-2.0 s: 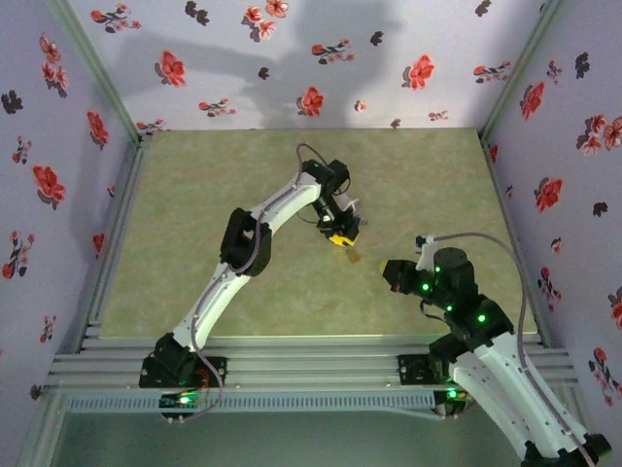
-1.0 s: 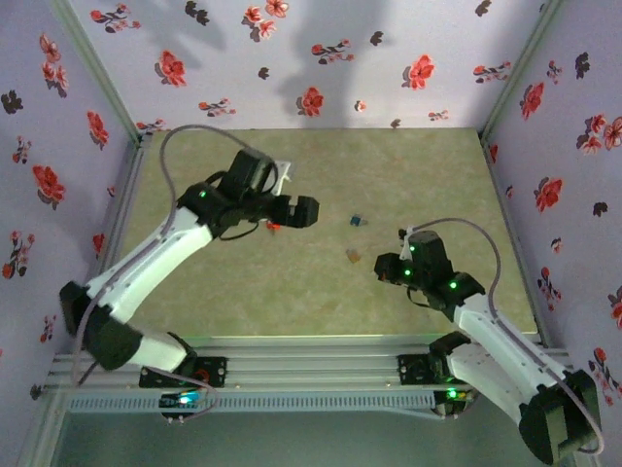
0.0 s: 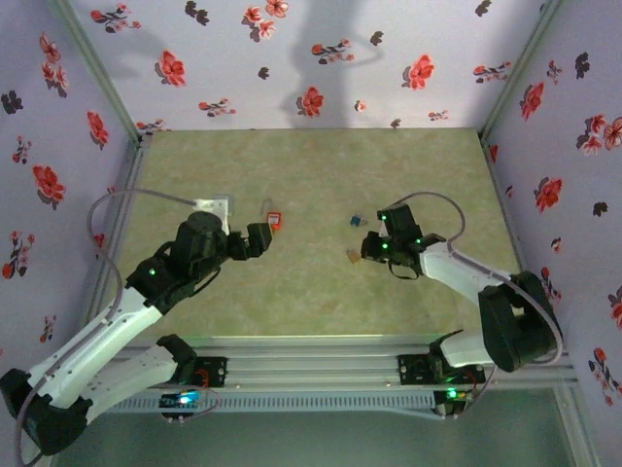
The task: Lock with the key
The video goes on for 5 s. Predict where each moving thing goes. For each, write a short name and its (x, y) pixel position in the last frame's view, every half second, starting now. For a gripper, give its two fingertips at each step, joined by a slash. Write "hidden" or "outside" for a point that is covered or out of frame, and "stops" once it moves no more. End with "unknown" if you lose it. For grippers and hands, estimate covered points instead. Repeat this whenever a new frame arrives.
robot's left gripper: (231, 226)/(265, 225) (229, 228)/(264, 227) (229, 228)/(264, 226) (229, 229)/(264, 227) (230, 229)/(264, 227) (230, 229)/(264, 227) (230, 229)/(264, 227) (228, 234)/(262, 230) (224, 241)/(257, 236) (211, 243)/(244, 237) (194, 244)/(227, 234)
robot's right gripper: (365, 248)/(365, 248) (364, 246)/(364, 246) (363, 247)/(363, 247) (362, 247)/(363, 247) (361, 249)/(364, 249) (361, 251)/(366, 252) (360, 247)/(377, 251) (352, 232)/(385, 237) (346, 223)/(382, 230) (320, 228)/(356, 234) (291, 222)/(327, 224)

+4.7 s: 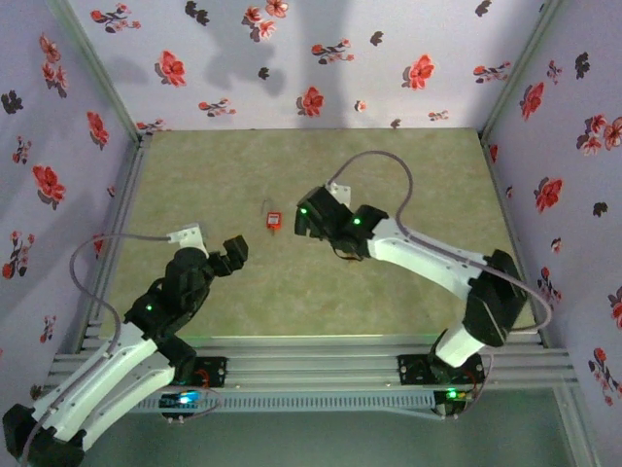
red padlock: (272, 217) (272, 217) (272, 217) hidden hidden hidden hidden hidden hidden hidden (291, 248)
robot's left gripper: (205, 243)/(238, 236) (191, 244)/(225, 234) (186, 247)/(220, 235) (185, 248)/(219, 236) (185, 248)/(219, 236) (185, 248)/(219, 236) (185, 248)/(219, 236) (184, 248)/(218, 236) (186, 248)/(219, 236) (204, 249)/(238, 239) (231, 249)/(261, 237)
robot's right gripper: (307, 220)/(343, 224) (282, 217)/(317, 218) (266, 221)/(298, 220) (259, 222)/(285, 220) (264, 224)/(286, 221) (268, 226)/(284, 224) (270, 225)/(282, 223) (270, 225)/(282, 223) (285, 233)/(296, 230) (294, 248)/(306, 245) (297, 262)/(308, 259)

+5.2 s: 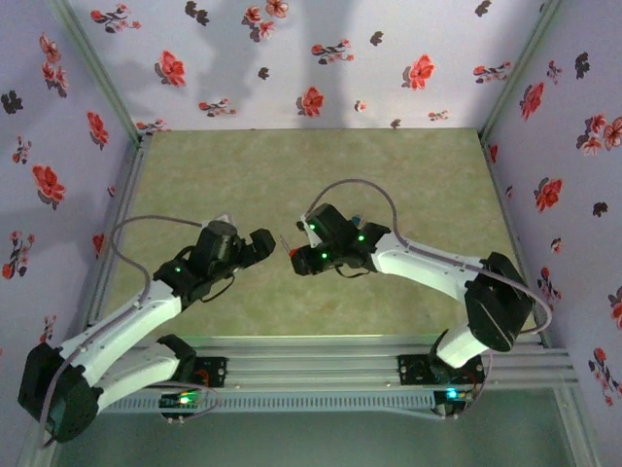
red padlock: (292, 251) (291, 256) (289, 256) (287, 257) (287, 258) (290, 260) (288, 262) (289, 262) (291, 262) (295, 262) (300, 263)
robot's left gripper: (241, 252)/(269, 238) (260, 254)/(283, 237) (270, 252)/(284, 240) (276, 246)/(282, 241) (279, 243)/(281, 242) (281, 243)/(282, 242) (278, 243)/(279, 242) (278, 243)/(279, 242) (281, 243)/(282, 242) (286, 244)/(287, 244) (291, 244)/(293, 244)
robot's right gripper: (297, 264)/(308, 260) (295, 269)/(305, 265) (293, 270)/(303, 266) (291, 272)/(301, 268) (291, 273)/(301, 269) (293, 274)/(303, 269) (291, 275)/(299, 269) (290, 274)/(297, 267) (292, 272)/(300, 265) (296, 273)/(305, 266) (302, 272)/(311, 265)

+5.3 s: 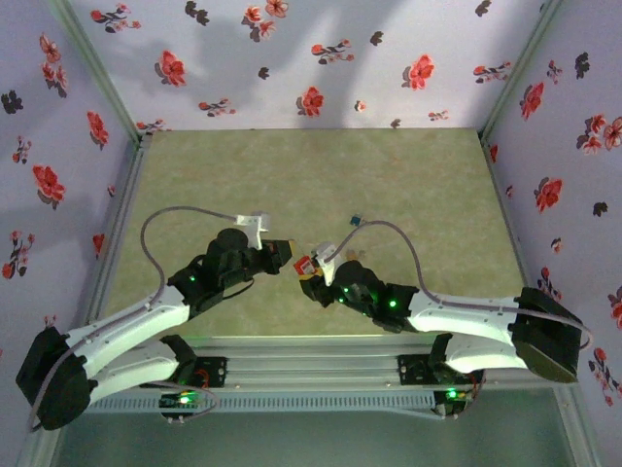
robot's left gripper: (293, 245)/(294, 246) (297, 244)/(298, 244) (300, 245)/(301, 245) (301, 246)/(303, 247) (304, 249)/(305, 250) (303, 253)/(305, 253) (296, 260)/(307, 264) (271, 260)/(293, 266) (268, 245)/(292, 247) (289, 260)/(311, 261) (295, 263)/(308, 263)

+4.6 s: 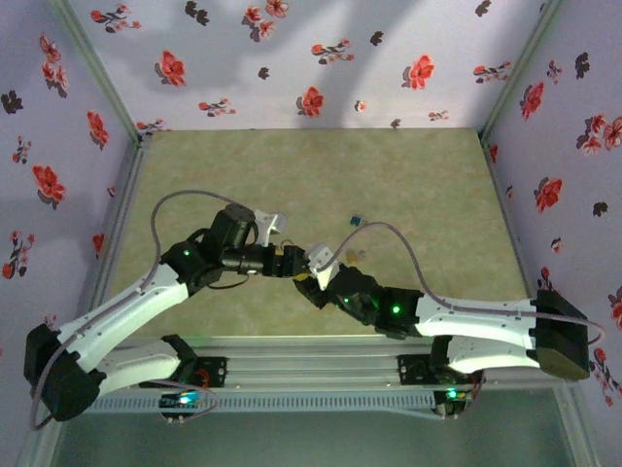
red padlock: (297, 258) (296, 259) (296, 259) (297, 259) (297, 259) (294, 257) (290, 254) (293, 246) (296, 239) (299, 237) (303, 237)
robot's left gripper: (291, 262)/(311, 262) (296, 263)/(307, 263) (299, 264)/(306, 264) (299, 265)/(305, 265) (300, 263)/(306, 263) (294, 261)/(300, 260) (288, 257)/(293, 255) (294, 250)/(297, 246) (298, 240)/(301, 236) (305, 238)/(307, 234) (308, 237)/(310, 233)
robot's right gripper: (297, 271)/(307, 261) (297, 272)/(307, 262) (297, 272)/(307, 262) (297, 273)/(307, 263) (297, 273)/(309, 261) (297, 276)/(317, 257) (314, 265)/(347, 247) (328, 248)/(357, 250) (327, 240)/(349, 255) (325, 240)/(338, 255) (328, 241)/(336, 255)

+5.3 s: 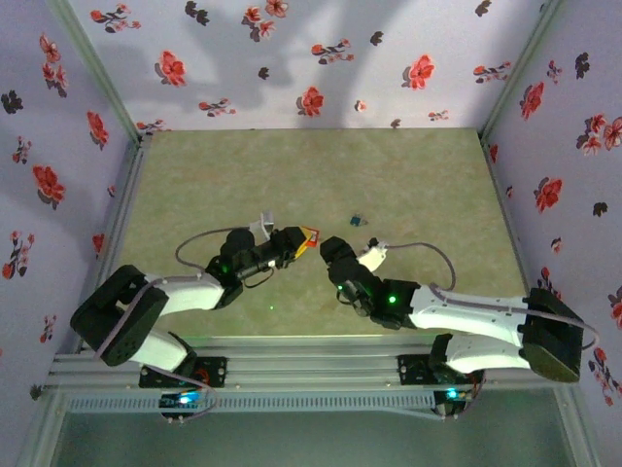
robot's right gripper: (329, 240)/(337, 254) (331, 236)/(337, 249) (328, 234)/(333, 245) (329, 233)/(333, 243) (328, 234)/(331, 241) (328, 233)/(331, 240) (326, 233)/(328, 238) (324, 231)/(325, 234) (321, 228)/(323, 231) (321, 226)/(321, 227) (320, 225)/(320, 226)

